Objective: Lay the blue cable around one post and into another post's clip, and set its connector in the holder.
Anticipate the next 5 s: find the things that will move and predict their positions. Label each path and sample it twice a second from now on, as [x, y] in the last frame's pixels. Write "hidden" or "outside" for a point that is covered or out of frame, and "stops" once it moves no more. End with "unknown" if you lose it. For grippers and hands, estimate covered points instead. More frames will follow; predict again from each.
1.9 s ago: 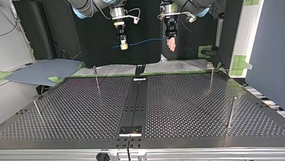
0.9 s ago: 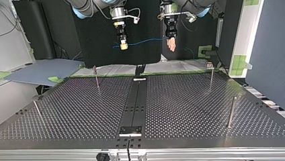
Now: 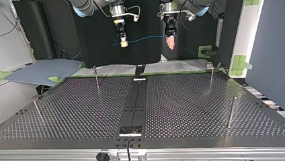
blue cable: [154, 36] [154, 36] [154, 37] [155, 39] [156, 46] [158, 55] [160, 63] [170, 71] [180, 78] [187, 83] [194, 87]
robot's left gripper: [170, 41] [170, 41] [170, 43] [171, 44] [178, 49] [185, 57] [197, 70] [222, 85] [244, 97] [240, 100] [253, 105]
robot's right gripper: [124, 44] [124, 41] [125, 44] [126, 45] [126, 53] [123, 64] [121, 73] [123, 77] [133, 81] [142, 85] [148, 84]

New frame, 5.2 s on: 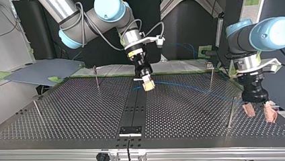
blue cable: [197, 89] [203, 93] [202, 96] [193, 97] [186, 102] [182, 101] [180, 99] [179, 91] [176, 86] [172, 82] [170, 85]
robot's left gripper: [258, 110] [276, 121] [282, 115] [258, 115] [250, 111] [247, 111] [246, 111] [245, 111] [245, 111] [244, 111] [242, 111]
robot's right gripper: [149, 85] [151, 88] [141, 93] [128, 92] [108, 90] [94, 83] [90, 69] [90, 54] [86, 41] [82, 35] [72, 48]

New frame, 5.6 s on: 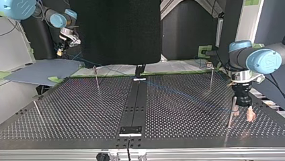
blue cable: [167, 89] [172, 85] [177, 81] [178, 83] [177, 85] [178, 85] stops
robot's left gripper: [242, 111] [241, 111] [241, 111] [240, 111] [239, 110] [231, 103] [234, 103] [233, 102] [234, 101] [234, 99] [234, 96]
robot's right gripper: [62, 53] [77, 58] [83, 59] [82, 60] stops

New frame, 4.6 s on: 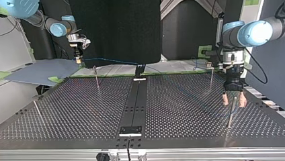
robot's left gripper: [233, 98] [235, 94] [235, 93] [235, 91] [240, 93] [249, 98] [250, 104] [257, 112] [260, 121] [253, 106] [238, 97]

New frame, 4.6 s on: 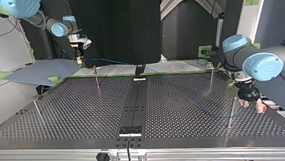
robot's left gripper: [251, 103] [237, 96] [245, 96] [242, 100] [244, 98] [244, 97] [246, 97] [245, 98] [245, 97] [245, 95] [244, 92]

